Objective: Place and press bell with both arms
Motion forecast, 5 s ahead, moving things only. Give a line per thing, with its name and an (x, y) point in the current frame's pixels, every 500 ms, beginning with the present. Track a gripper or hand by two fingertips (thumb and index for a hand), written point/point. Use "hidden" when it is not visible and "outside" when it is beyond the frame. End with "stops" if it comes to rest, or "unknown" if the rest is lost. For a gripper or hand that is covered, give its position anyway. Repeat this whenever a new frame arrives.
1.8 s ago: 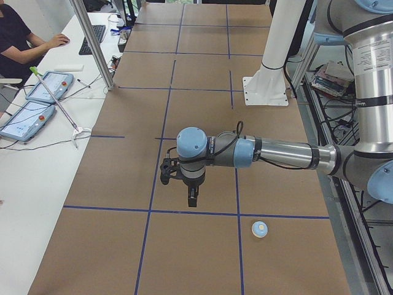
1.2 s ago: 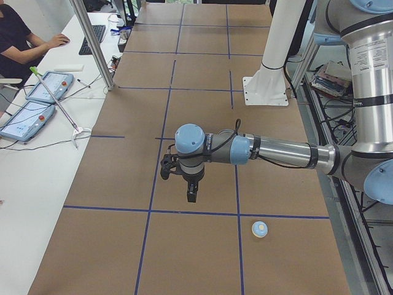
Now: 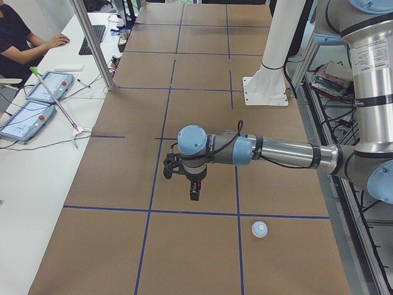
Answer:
robot's left gripper: (196, 197)/(199, 176) (198, 195)/(202, 175) (213, 201)/(216, 181) (227, 221)/(230, 201) (244, 228)/(248, 209) (256, 235)/(261, 216) (256, 236)/(262, 217) (255, 238)/(260, 219) (255, 232)/(259, 218) (238, 194)/(242, 182) (212, 148)/(214, 137)

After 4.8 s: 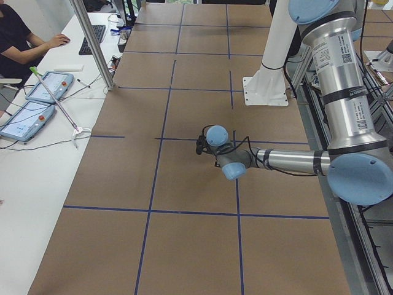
small blue bell: hidden hidden (194, 91) (191, 88) (188, 86) (187, 86) (186, 87) (185, 88) (184, 88) hidden hidden
person's nearer hand (left): (63, 37)/(69, 39) (63, 37)/(69, 39) (63, 37)/(69, 39) (63, 37)/(69, 39) (63, 37)/(69, 39) (63, 37)/(69, 39) (63, 37)/(69, 39) (63, 37)/(70, 39) (63, 37)/(70, 39) (53, 38)/(61, 40) (41, 38)/(49, 40)
robot's left gripper: (222, 165)/(224, 154) (202, 121)/(203, 111) (194, 97)/(194, 89) (188, 90)/(189, 83) (188, 91)/(188, 84) (187, 91)/(187, 83) (181, 84)/(182, 73) (178, 81)/(178, 69) (179, 101)/(181, 88) (179, 124)/(183, 110) (178, 127)/(184, 113)
robot's right gripper: (207, 5)/(205, 1) (207, 5)/(205, 1) (207, 6)/(205, 2) (207, 7)/(205, 3) (207, 7)/(205, 3) (207, 7)/(205, 3) (206, 7)/(204, 3) (195, 12)/(194, 8) (186, 24)/(186, 20) (186, 53)/(189, 48) (183, 74)/(184, 71)

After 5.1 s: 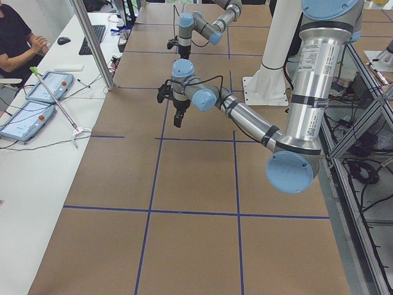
person's nearer hand (left): (39, 38)/(47, 40) (41, 45)/(47, 46) (42, 51)/(48, 51) stops
robot's left gripper: (178, 127)/(184, 113) (179, 127)/(184, 113) (179, 126)/(184, 112) (179, 126)/(184, 112) (179, 126)/(184, 112) (181, 134)/(186, 120) (186, 152)/(192, 137) (184, 177)/(193, 160) (197, 200)/(203, 180) (201, 204)/(207, 183) (201, 205)/(207, 184)
robot's right gripper: (183, 76)/(184, 74) (185, 81)/(185, 81) (188, 83)/(188, 83) (186, 86)/(186, 86) (185, 71)/(185, 71) (181, 40)/(181, 40) (184, 8)/(184, 8) (191, 0)/(191, 0) outside stops

